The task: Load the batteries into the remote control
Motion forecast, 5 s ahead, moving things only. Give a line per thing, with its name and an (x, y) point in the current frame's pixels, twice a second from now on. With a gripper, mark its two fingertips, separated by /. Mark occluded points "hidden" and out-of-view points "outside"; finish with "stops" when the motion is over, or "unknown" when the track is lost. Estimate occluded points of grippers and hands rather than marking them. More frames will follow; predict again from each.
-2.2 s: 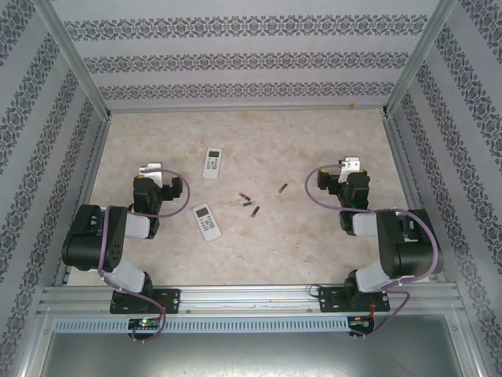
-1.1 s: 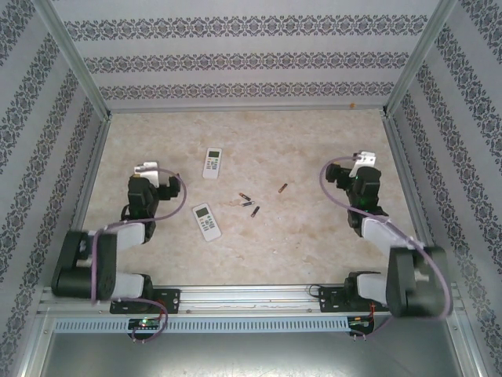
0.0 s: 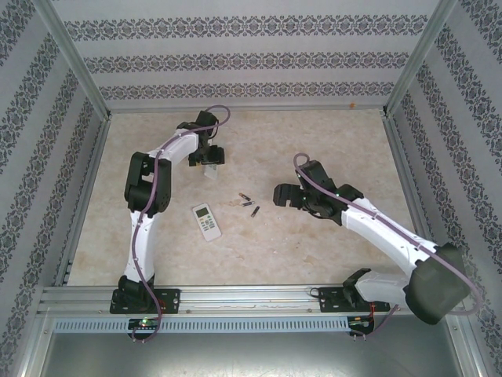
white remote control: (211, 164) (211, 165) (210, 165) (217, 161) (232, 143) (249, 118) (266, 92) (269, 95) (267, 105) (256, 98) (254, 100)
white battery cover: hidden hidden hidden hidden hidden hidden (275, 101) hidden (274, 122) (264, 115) (265, 115)
robot's left gripper: (200, 163)/(218, 162) (206, 160)/(216, 160) (197, 162)/(219, 162) (205, 160)/(217, 161) (243, 92)/(250, 86) (267, 61)/(266, 53) (269, 64)/(268, 54) (260, 90)/(269, 79) (270, 97)/(273, 94) (253, 86)/(256, 84) (250, 86)/(251, 83)
robot's right gripper: (280, 195)/(306, 199) (286, 189)/(312, 196) (287, 183)/(312, 192) (291, 181)/(316, 192) (267, 118)/(284, 131) (270, 70)/(274, 89) (266, 81)/(268, 88) (269, 114)/(279, 115) (261, 116)/(284, 116) (264, 104)/(274, 124) (263, 108)/(265, 115)

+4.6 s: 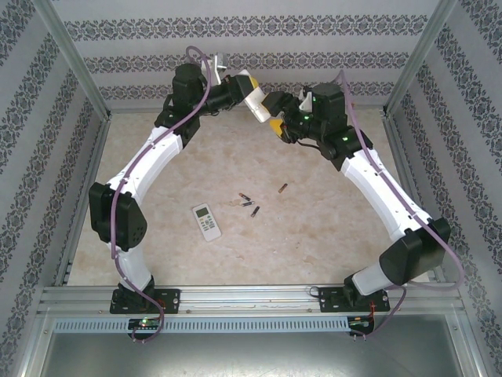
white remote control: (253, 96) (254, 101) (233, 81) (222, 109) (223, 114) (224, 117) (226, 119) (224, 146) (222, 173) (221, 184) (221, 184)
white battery cover: (262, 114) (266, 115) (282, 129) (269, 155) (271, 159) (272, 163) (272, 163) hidden hidden hidden hidden
robot's left gripper: (253, 84)/(255, 82) (248, 87)/(249, 84) (228, 70)/(229, 66) (218, 98)/(220, 96) (216, 106)/(218, 103) (220, 106)/(223, 103) (228, 105)/(230, 103) (223, 108)/(232, 101) (150, 125)/(174, 113) (153, 149)/(177, 137) (166, 161)/(188, 149)
robot's right gripper: (263, 103)/(271, 122) (264, 110)/(265, 115) (280, 122)/(281, 124) (265, 150)/(266, 151) (264, 157)/(271, 163) (270, 124)/(290, 127) (225, 133)/(244, 111) (225, 131)/(234, 118) (233, 181)/(234, 166) (229, 192)/(229, 176) (226, 179)/(232, 159)

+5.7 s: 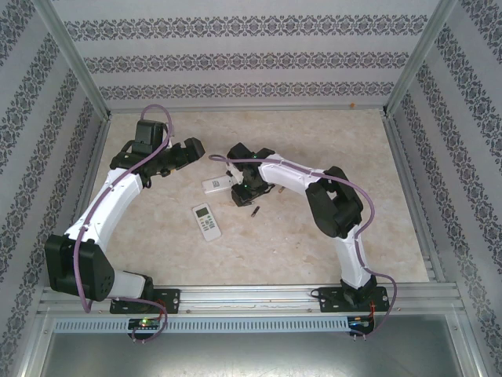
robot's left gripper: (179, 162)/(200, 151) (179, 164)/(201, 153) (179, 164)/(201, 153) (183, 168)/(205, 156) (183, 170)/(205, 158) (184, 170)/(205, 158) (184, 174)/(205, 161) (192, 186)/(207, 176) (203, 192)/(212, 185) (204, 189)/(213, 182) (199, 182)/(212, 175)
robot's right gripper: (241, 201)/(250, 196) (241, 199)/(247, 195) (244, 194)/(246, 192) (239, 166)/(241, 165) (235, 174)/(237, 174) (234, 179)/(238, 178) (233, 178)/(239, 177) (237, 179)/(240, 178) (237, 180)/(240, 179) (236, 174)/(245, 173) (239, 174)/(245, 174)

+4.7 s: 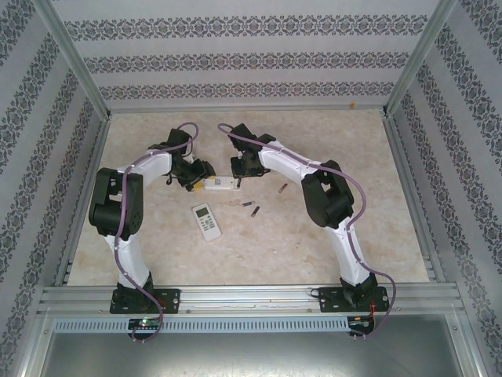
robot's right gripper: (238, 174)/(245, 173) (239, 175)/(244, 175) (239, 178)/(243, 178) (238, 180)/(241, 179) (238, 183)/(242, 183) (238, 185)/(240, 185) (241, 189)/(248, 189) (243, 184)/(248, 185) (242, 186)/(246, 187) (248, 191)/(251, 192) (245, 184)/(249, 185)

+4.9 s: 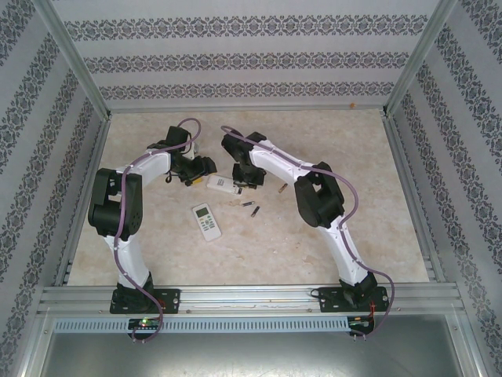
robot's left gripper: (201, 179)/(214, 173) (200, 180)/(215, 172) (199, 180)/(215, 172) (199, 181)/(215, 173) (198, 180)/(215, 172) (198, 167)/(218, 160) (202, 174)/(219, 174) (200, 176)/(218, 174) (194, 162)/(215, 157) (191, 170)/(213, 164) (191, 168)/(213, 163)
robot's right gripper: (247, 187)/(250, 187) (240, 181)/(244, 182) (241, 186)/(243, 187) (244, 194)/(245, 194) (240, 177)/(249, 179) (236, 187)/(247, 190) (254, 187)/(266, 191) (256, 188)/(269, 192) (245, 198)/(257, 196) (243, 204)/(250, 193) (249, 209)/(253, 202)

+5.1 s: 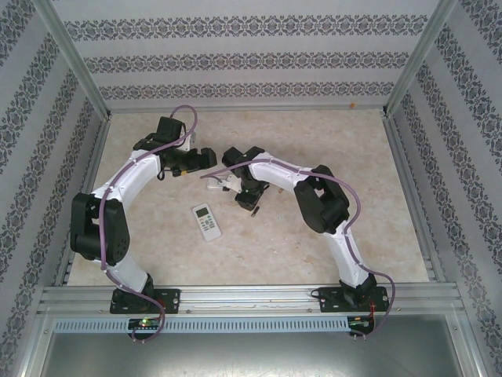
robot's left gripper: (191, 168)/(213, 163) (192, 165)/(214, 158) (191, 169)/(211, 160) (191, 170)/(211, 161) (191, 173)/(211, 164) (195, 185)/(213, 176) (195, 184)/(213, 175) (195, 184)/(213, 175) (195, 184)/(213, 175) (192, 172)/(212, 164) (196, 165)/(215, 162)
robot's right gripper: (250, 207)/(253, 201) (243, 194)/(244, 194) (239, 184)/(240, 184) (237, 186)/(239, 186) (237, 186)/(242, 186) (239, 185)/(241, 185) (239, 185)/(240, 185) (238, 177)/(242, 177) (239, 177)/(241, 177) (262, 142)/(279, 141) (267, 167)/(283, 151)

